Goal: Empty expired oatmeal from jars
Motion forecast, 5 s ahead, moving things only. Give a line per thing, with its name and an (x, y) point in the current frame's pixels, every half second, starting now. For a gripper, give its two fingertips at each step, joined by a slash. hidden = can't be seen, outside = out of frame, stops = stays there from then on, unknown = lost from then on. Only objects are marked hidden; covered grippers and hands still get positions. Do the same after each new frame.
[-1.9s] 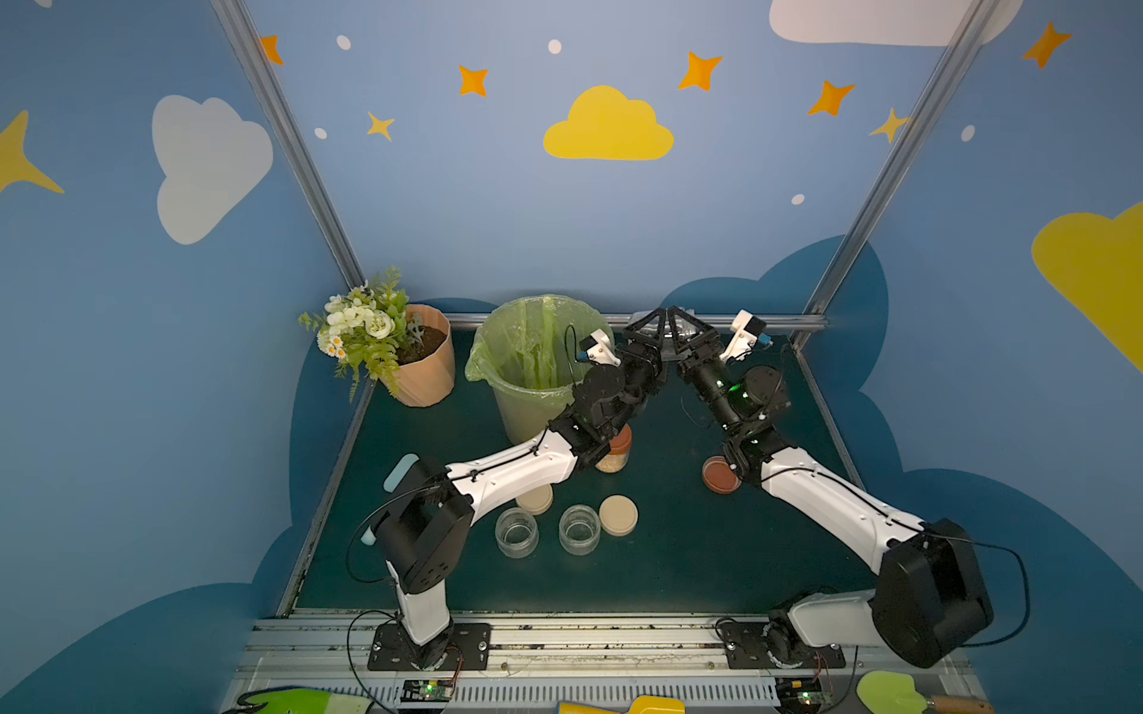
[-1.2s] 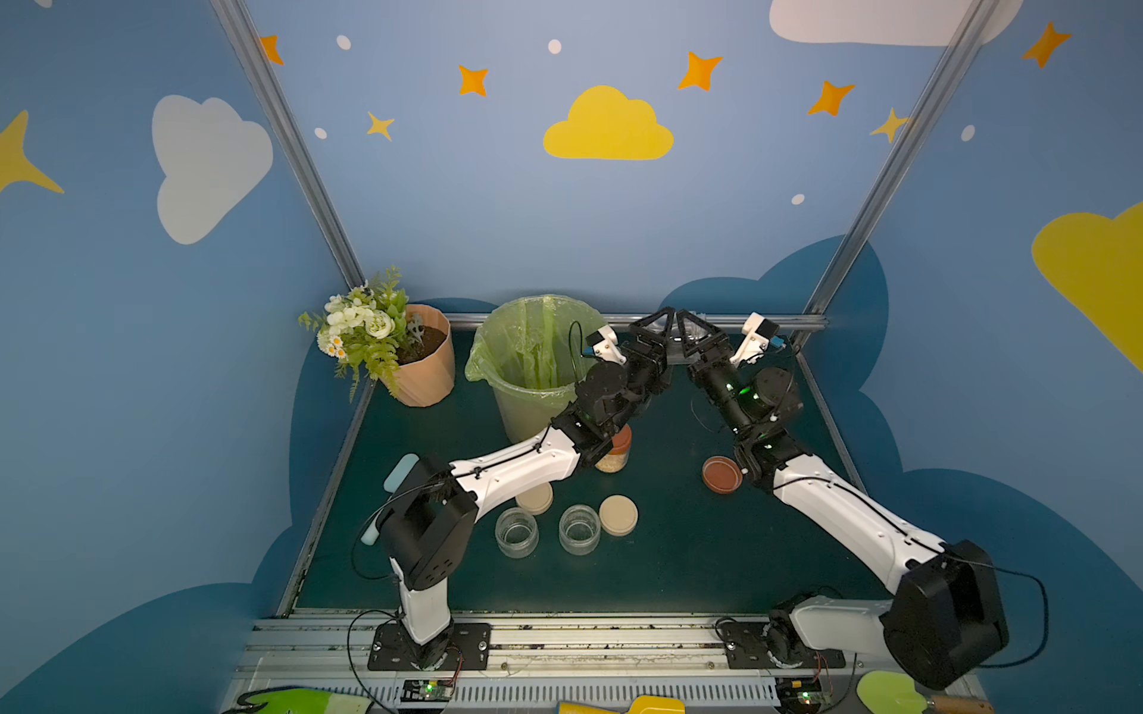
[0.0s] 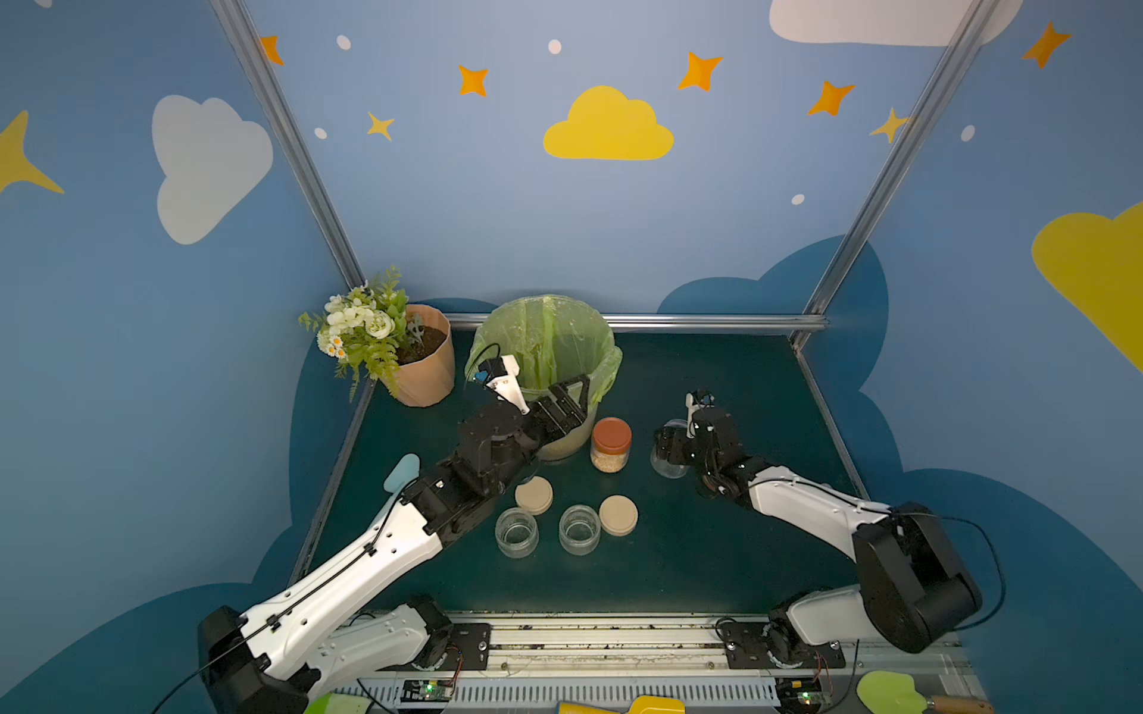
clear oatmeal jar: (611, 448) (611, 448) (611, 448) (611, 448) (609, 448) (606, 445) (602, 440) (599, 433) (595, 428) (586, 424) (579, 421)
red-brown jar lid: (611, 434) (611, 434) (611, 434) (611, 434) (611, 434) (608, 431) (604, 426) (601, 418) (596, 413) (588, 410) (580, 407)
bin with green liner: (545, 375) (545, 375) (545, 375) (545, 375) (545, 375) (545, 375) (543, 373) (536, 369) (530, 367) (522, 364) (514, 361)
left gripper: (582, 375)/(589, 393) (548, 394)/(555, 418) (534, 408)/(542, 432) (519, 422)/(529, 447) (505, 442)/(524, 468) (502, 446)/(523, 473) (502, 446)/(523, 472) (505, 444)/(524, 471) (510, 441)/(527, 472) (518, 441)/(534, 473) (529, 443)/(541, 473)
right gripper: (654, 432)/(661, 457) (652, 430)/(655, 457) (646, 425)/(651, 450) (641, 419)/(647, 442) (614, 441)/(626, 435) (600, 445)/(613, 430) (592, 442)/(606, 424) (587, 436)/(603, 418) (581, 431)/(597, 413) (573, 426)/(590, 410) (564, 423)/(582, 407)

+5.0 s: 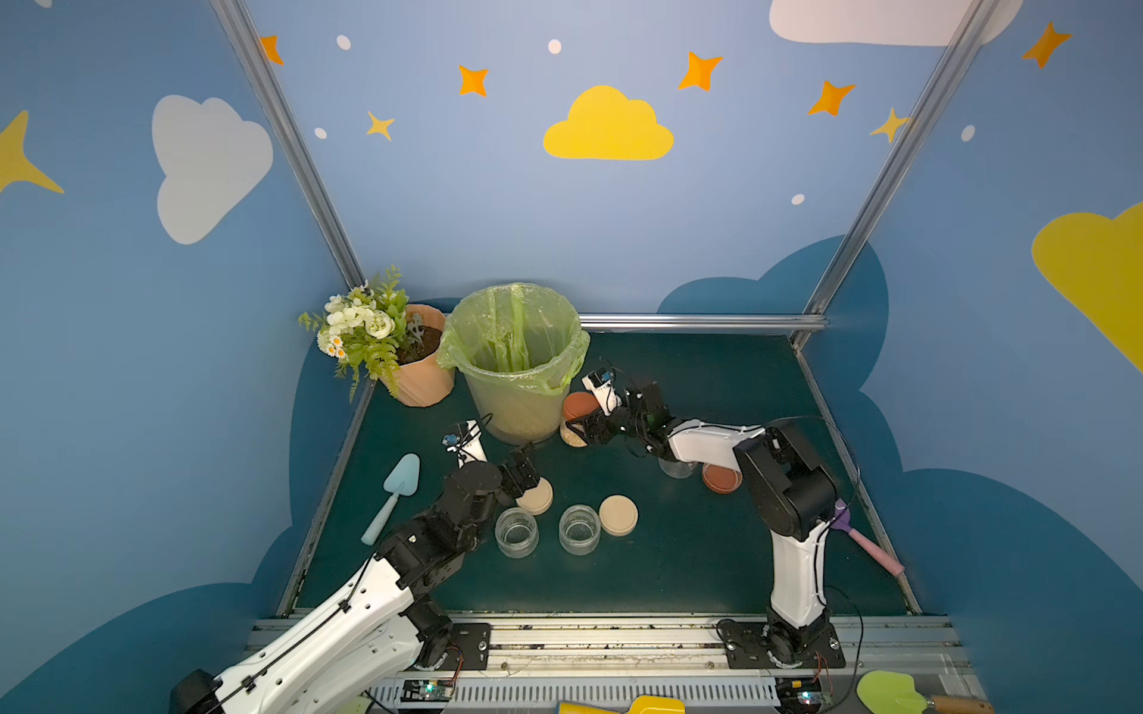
clear oatmeal jar: (579, 421) (578, 424) (594, 430) (605, 432) (608, 427) (612, 426) stops
red-brown jar lid: (580, 407) (580, 410) (597, 415) (609, 416) (613, 411) (617, 410) stops
left gripper: (529, 443)/(541, 473) (538, 445)/(550, 476) (558, 446)/(573, 474) (576, 444)/(595, 471) (588, 438)/(613, 463) (594, 432)/(624, 452) (598, 427)/(629, 446) stops
right gripper: (564, 423)/(582, 407) (566, 424)/(584, 409) (584, 427)/(602, 412) (596, 426)/(614, 412) (599, 419)/(617, 407) (603, 419)/(620, 406) stops

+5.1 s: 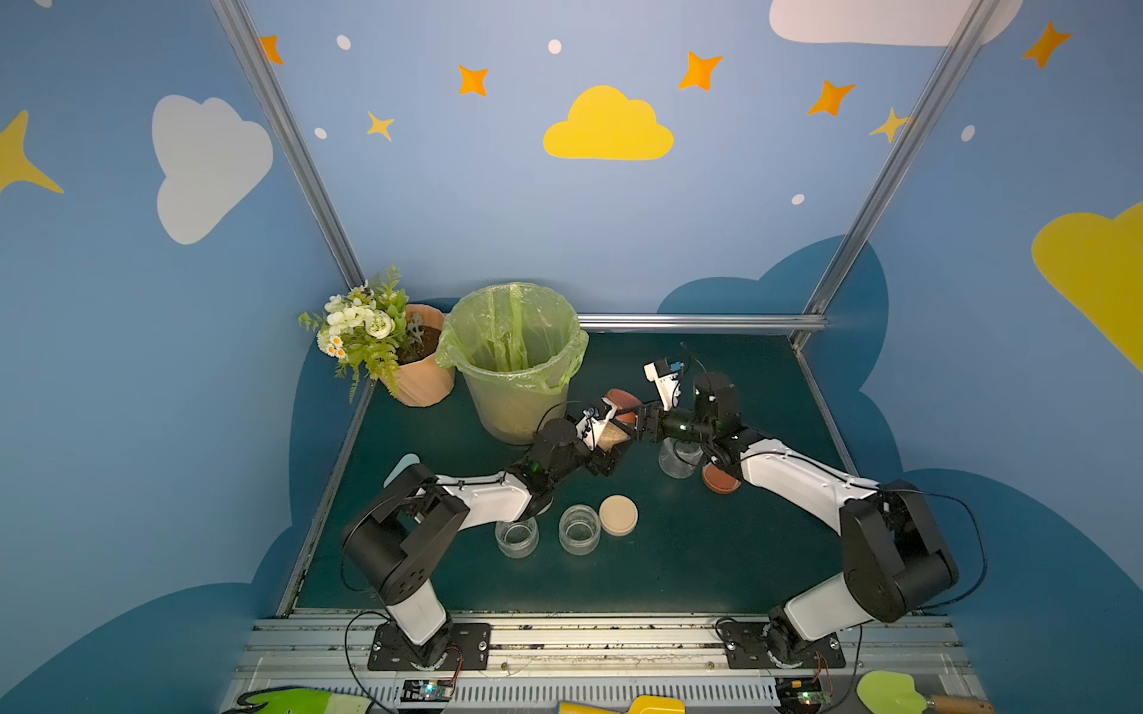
clear oatmeal jar: (616, 421) (619, 418) (625, 418) (625, 421) (626, 421) (627, 422) (627, 426) (626, 433) (624, 443) stops
red-brown jar lid: (621, 405) (626, 400) (634, 401) (634, 405) (636, 404) (636, 406) (636, 411) (637, 419) (639, 428) (639, 436) (643, 441)
left gripper: (598, 423)/(632, 443) (600, 419)/(634, 439) (606, 416)/(638, 439) (607, 419)/(640, 443) (607, 419)/(641, 443) (607, 421)/(640, 445) (607, 424)/(638, 451) (608, 430)/(637, 459) (610, 435)/(635, 469) (610, 439)/(632, 477) (609, 441)/(630, 480)
right gripper: (609, 412)/(627, 402) (615, 409)/(632, 396) (622, 409)/(639, 396) (622, 410)/(640, 400) (623, 409)/(641, 400) (622, 408)/(641, 404) (623, 411)/(642, 410) (625, 424)/(643, 414) (632, 442)/(644, 415) (638, 457)/(640, 417) (648, 464)/(638, 419)

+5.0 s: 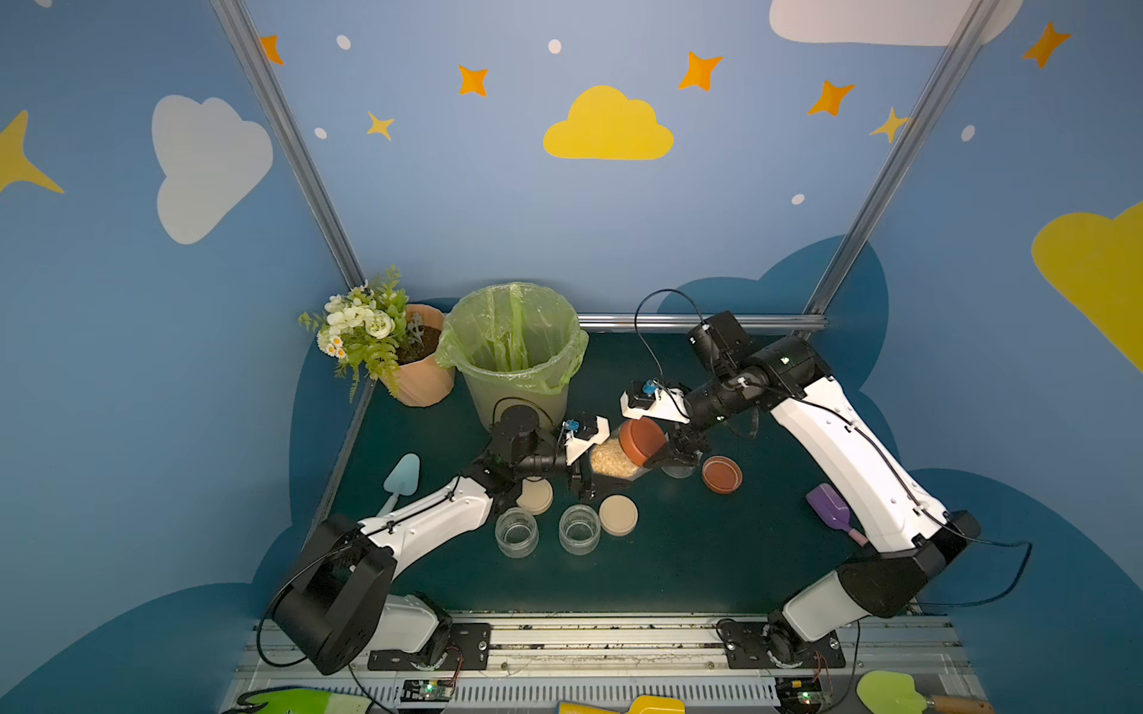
right gripper: (648, 464)/(638, 419) (654, 459)/(630, 419) (654, 455)/(629, 416) (654, 463)/(633, 403) (653, 461)/(666, 405) (655, 396)/(681, 377) (636, 415)/(659, 416) (624, 424)/(649, 433) (621, 429)/(650, 429) (621, 437)/(649, 423) (632, 450)/(646, 414)

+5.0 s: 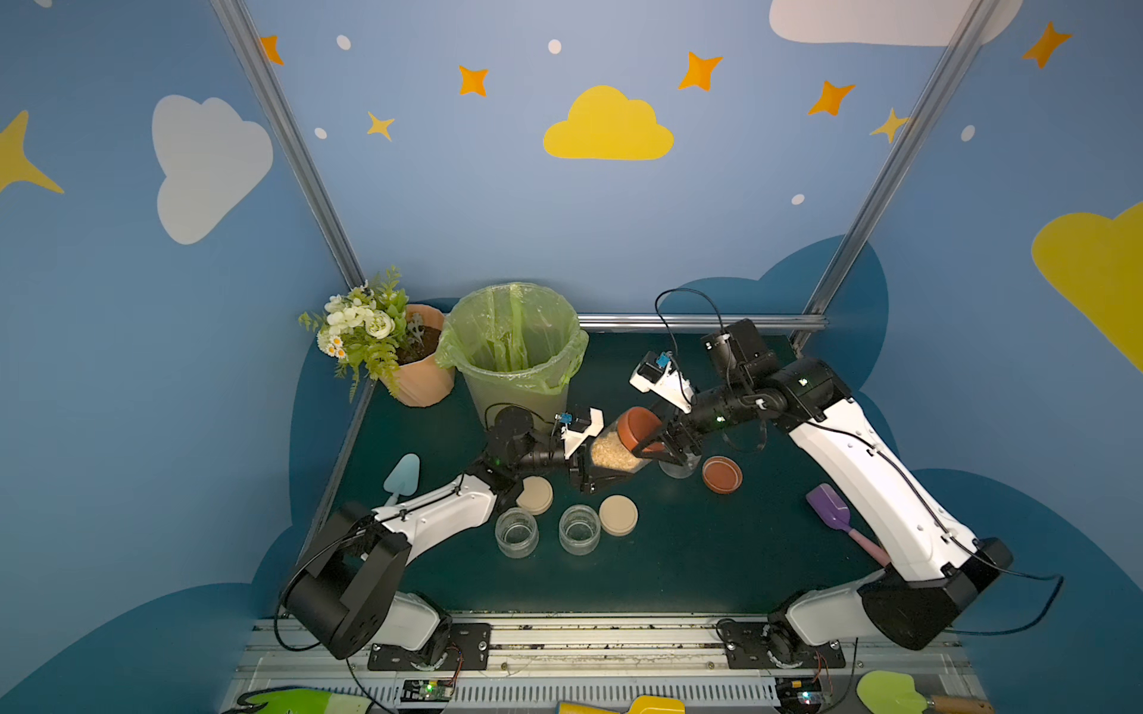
clear oatmeal jar: (623, 444) (620, 444) (593, 452) (575, 461) (571, 462) (571, 462) (571, 462) (571, 464) (569, 427) (558, 379) (551, 352)
red-brown jar lid: (639, 430) (646, 422) (663, 389) (634, 421) (636, 423) stops
left gripper: (611, 434)/(632, 473) (607, 435)/(629, 474) (582, 443)/(604, 478) (564, 453)/(588, 491) (563, 453)/(584, 491) (563, 453)/(584, 491) (563, 453)/(584, 491) (563, 455)/(584, 493) (557, 421)/(583, 456) (547, 376)/(575, 407) (541, 351)/(570, 378)
right gripper: (632, 450)/(646, 414) (647, 448)/(649, 398) (661, 412)/(670, 369) (625, 428)/(643, 411) (620, 425)/(648, 418) (623, 425)/(655, 425) (623, 423)/(657, 423) (629, 416)/(654, 419) (626, 396)/(642, 403) (618, 373)/(627, 375) (599, 355)/(608, 352)

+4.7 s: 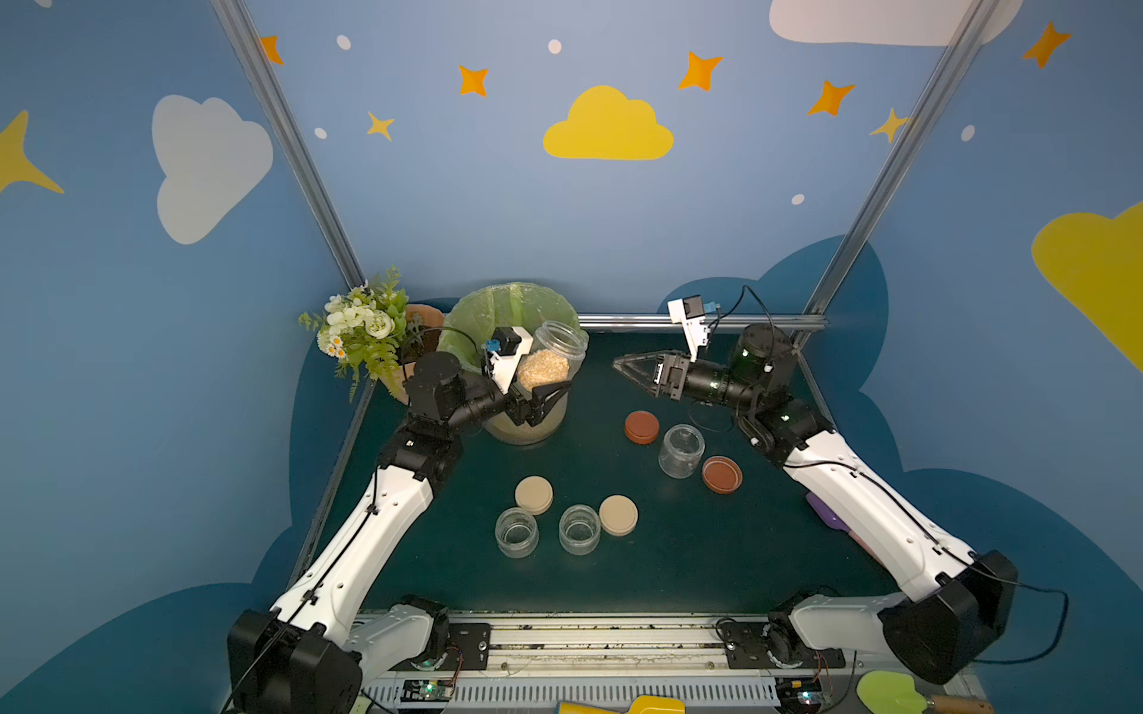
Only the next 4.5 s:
clear oatmeal jar: (552, 357) (551, 349) (551, 340) (550, 332) (544, 330) (539, 331) (536, 335) (530, 332) (516, 332) (516, 327)
left gripper: (541, 355)/(570, 384) (541, 348)/(570, 375) (541, 341)/(570, 366) (541, 334)/(570, 357) (535, 330)/(565, 351) (532, 329)/(562, 349) (529, 330)/(560, 350) (523, 327)/(554, 345) (507, 327)/(538, 339) (502, 322)/(531, 329)
right gripper: (613, 364)/(620, 361) (591, 349)/(600, 347) (568, 333)/(579, 333) (546, 318)/(559, 320) (536, 316)/(548, 317) (527, 317)/(540, 317) (520, 320)/(533, 321) (513, 314)/(527, 318) (500, 305)/(513, 318) (498, 297)/(511, 314)

